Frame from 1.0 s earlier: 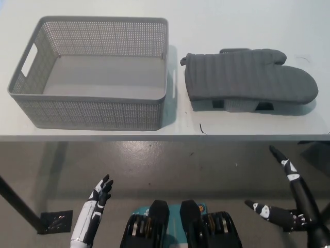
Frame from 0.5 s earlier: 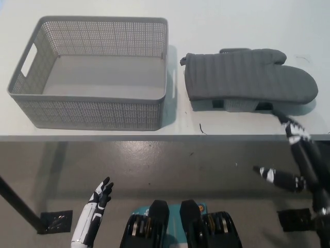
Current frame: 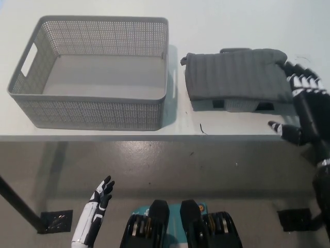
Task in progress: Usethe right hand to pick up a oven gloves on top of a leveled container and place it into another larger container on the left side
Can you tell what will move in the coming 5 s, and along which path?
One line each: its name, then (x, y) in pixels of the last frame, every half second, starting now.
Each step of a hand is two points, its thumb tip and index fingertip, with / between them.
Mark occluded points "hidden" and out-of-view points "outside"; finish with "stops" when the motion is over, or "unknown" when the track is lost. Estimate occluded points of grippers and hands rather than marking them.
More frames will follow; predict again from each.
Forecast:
gray quilted oven mitt: (249, 76) (249, 76) (249, 76) (249, 76) (250, 73) (250, 59) (247, 25) hidden (116, 1) (82, 23) (98, 66)
right robot hand: (269, 123)/(280, 64) (278, 116)/(285, 57) (269, 112)/(274, 56) (263, 109)/(266, 56) (269, 104)/(269, 70) (275, 88)/(274, 67) (275, 42)/(272, 19) (253, 1)/(248, 0) (168, 10)/(159, 0) (126, 32)/(112, 10) (127, 58)/(118, 8)

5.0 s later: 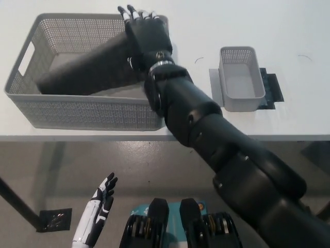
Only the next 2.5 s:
right robot hand: (128, 59)/(119, 7) (125, 51)/(132, 2) (138, 28)/(168, 0) (230, 35)/(264, 7) (283, 108)/(318, 63) (271, 177)/(300, 130)

